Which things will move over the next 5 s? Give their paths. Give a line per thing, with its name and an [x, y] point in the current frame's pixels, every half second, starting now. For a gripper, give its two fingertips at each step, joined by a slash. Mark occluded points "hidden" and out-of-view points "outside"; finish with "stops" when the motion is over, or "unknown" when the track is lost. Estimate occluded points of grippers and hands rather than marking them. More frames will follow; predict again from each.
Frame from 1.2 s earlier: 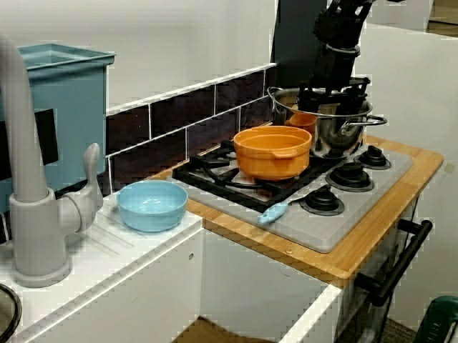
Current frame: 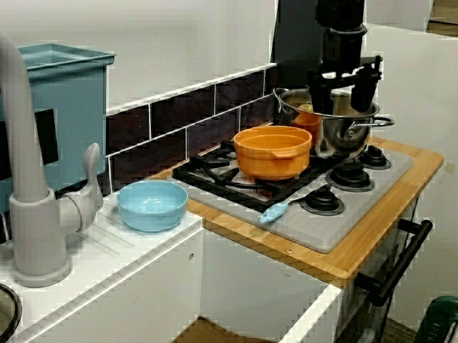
black robot gripper: [324, 116]/[360, 111] [321, 97]/[358, 90] [315, 96]/[351, 85] [304, 118]/[337, 102] [293, 128]/[323, 111] [286, 137]/[317, 122] [281, 145]/[318, 136] [276, 153]/[319, 150] [273, 155]/[319, 156] [273, 151]/[319, 150] [273, 146]/[319, 144]

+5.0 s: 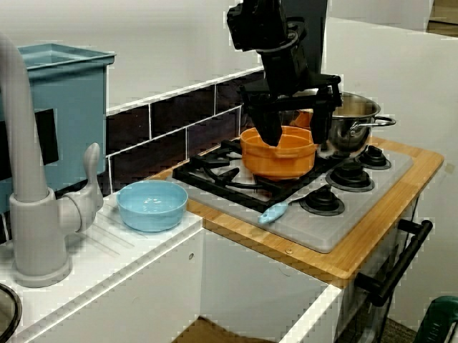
toy knife with blue handle: [289, 201] [289, 201] [289, 201] [289, 201] [289, 201] [289, 201] [290, 202] [291, 203] [292, 204] [284, 215] [269, 233]
black robot gripper: [273, 146]/[319, 144] [265, 161]/[312, 160] [257, 176]/[305, 176] [254, 190]/[302, 192] [255, 203]/[302, 205] [259, 211]/[306, 213] [259, 219]/[307, 219] [260, 225]/[305, 225] [267, 227]/[297, 228] [267, 214]/[291, 214] [263, 191]/[287, 190]

